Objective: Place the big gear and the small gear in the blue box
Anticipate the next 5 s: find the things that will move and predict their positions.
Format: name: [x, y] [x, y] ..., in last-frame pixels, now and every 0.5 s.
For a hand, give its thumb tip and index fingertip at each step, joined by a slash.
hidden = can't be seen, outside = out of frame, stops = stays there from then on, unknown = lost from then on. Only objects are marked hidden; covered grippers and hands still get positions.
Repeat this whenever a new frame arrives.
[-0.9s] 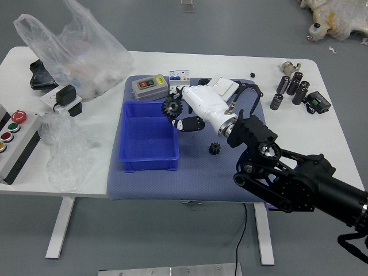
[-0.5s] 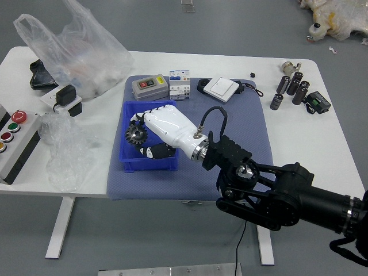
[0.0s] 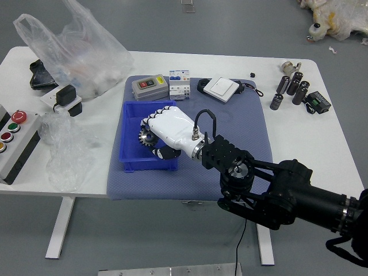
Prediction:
small black gear: hidden hidden hidden [214, 149] [214, 149] [215, 149] [200, 132] [160, 115] [152, 133] [149, 136] [149, 136]
white and black robot hand: [151, 148]/[143, 125] [157, 147]/[149, 125] [167, 139]/[153, 103] [197, 147]/[192, 110] [211, 156]/[210, 126] [213, 157]/[212, 139] [199, 138]/[198, 125] [160, 122]/[157, 108] [154, 143]/[148, 125] [153, 140]/[147, 121] [169, 115]/[168, 89]

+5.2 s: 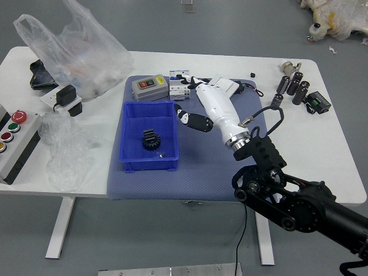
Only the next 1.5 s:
white and black robot hand: [176, 105]/[177, 76] [229, 105]/[236, 87] [264, 120]/[254, 98] [282, 98]/[248, 105]

